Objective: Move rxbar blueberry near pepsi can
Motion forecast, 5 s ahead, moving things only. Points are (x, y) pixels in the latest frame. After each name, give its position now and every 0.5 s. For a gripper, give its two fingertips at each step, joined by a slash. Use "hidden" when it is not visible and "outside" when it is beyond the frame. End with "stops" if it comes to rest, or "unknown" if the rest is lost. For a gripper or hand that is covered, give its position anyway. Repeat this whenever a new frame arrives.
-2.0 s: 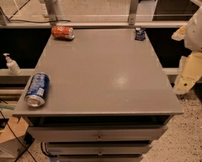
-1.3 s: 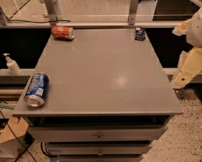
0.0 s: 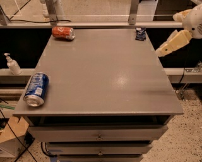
robot gripper with yellow fingers: (157, 54)/(174, 17) (154, 50)/(172, 17) (151, 46)/(171, 17) (147, 42)/(169, 17) (143, 39)/(168, 17) (139, 38)/(164, 20) (138, 38)/(163, 22) (135, 38)/(158, 24) (130, 39)/(152, 26) (128, 38)/(149, 27) (126, 37)/(146, 28)

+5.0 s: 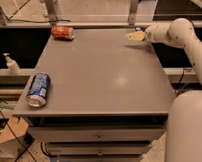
dark blue snack bar: (140, 34) (140, 34) (140, 34) (139, 33) (138, 33) (137, 29) (134, 20) (131, 17) (130, 19) (121, 30) (113, 39)
robot gripper with yellow fingers: (126, 37)/(146, 28) (126, 36)/(145, 29) (130, 36)/(143, 30) (134, 35)/(141, 32) (135, 35)/(141, 32) (134, 32)/(140, 28) (132, 23)/(138, 18) (129, 21)/(135, 16) (128, 24)/(134, 18) (119, 34)/(124, 26) (111, 43)/(115, 34)

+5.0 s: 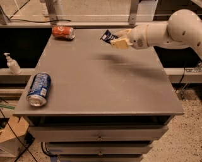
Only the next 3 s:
dark blue snack bar: (113, 39) (111, 41) (101, 51) (85, 68) (76, 81) (69, 91) (62, 101)
blue pepsi can: (39, 90) (39, 90) (39, 90) (39, 90) (36, 90) (33, 90) (29, 90)
robot gripper with yellow fingers: (111, 43)/(115, 34) (109, 45)/(112, 37) (100, 54)/(102, 46) (85, 72)/(85, 62) (75, 86)/(74, 72) (68, 97)/(67, 80) (61, 108)/(59, 88)

